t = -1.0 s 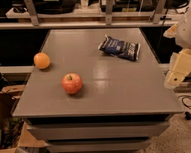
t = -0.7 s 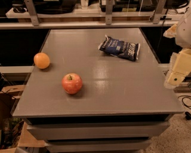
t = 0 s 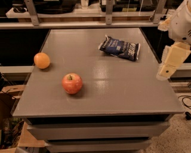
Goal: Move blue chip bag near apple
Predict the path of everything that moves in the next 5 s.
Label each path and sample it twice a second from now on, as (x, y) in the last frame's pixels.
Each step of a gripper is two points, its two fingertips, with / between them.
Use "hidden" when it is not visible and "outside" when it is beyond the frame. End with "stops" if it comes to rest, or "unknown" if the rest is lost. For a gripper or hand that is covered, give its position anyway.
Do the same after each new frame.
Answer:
blue chip bag: (119, 48) (119, 48) (119, 48) (119, 48) (119, 48) (119, 48) (119, 48) (119, 47) (119, 44) (116, 41) (112, 33)
robot gripper: (161, 78)/(159, 28) (143, 68)/(144, 26) (140, 64)/(142, 23) (133, 59)/(137, 23) (126, 57)/(131, 28) (124, 60)/(129, 32) (124, 58)/(127, 37) (124, 53)/(126, 41) (125, 45)/(125, 41) (124, 39)/(123, 36) (120, 30)/(119, 27)

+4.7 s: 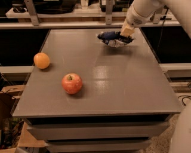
blue chip bag: (115, 39) (110, 31) (104, 28) (98, 28) (92, 28) (82, 31) (72, 34) (67, 35) (61, 36) (57, 37) (56, 39)
robot gripper: (123, 36)/(123, 33) (119, 27)/(118, 24) (113, 24)/(112, 21) (107, 23)/(106, 20) (101, 23)/(100, 20) (90, 26)/(90, 23) (79, 30)/(79, 27) (74, 31)/(74, 28) (68, 33)/(68, 30) (64, 34)/(64, 31) (62, 35)/(62, 32)

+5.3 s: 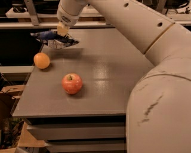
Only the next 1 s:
blue chip bag: (55, 39) (57, 50) (57, 50)
robot gripper: (61, 36)/(61, 33) (58, 43)/(61, 29) (55, 50)/(61, 23)

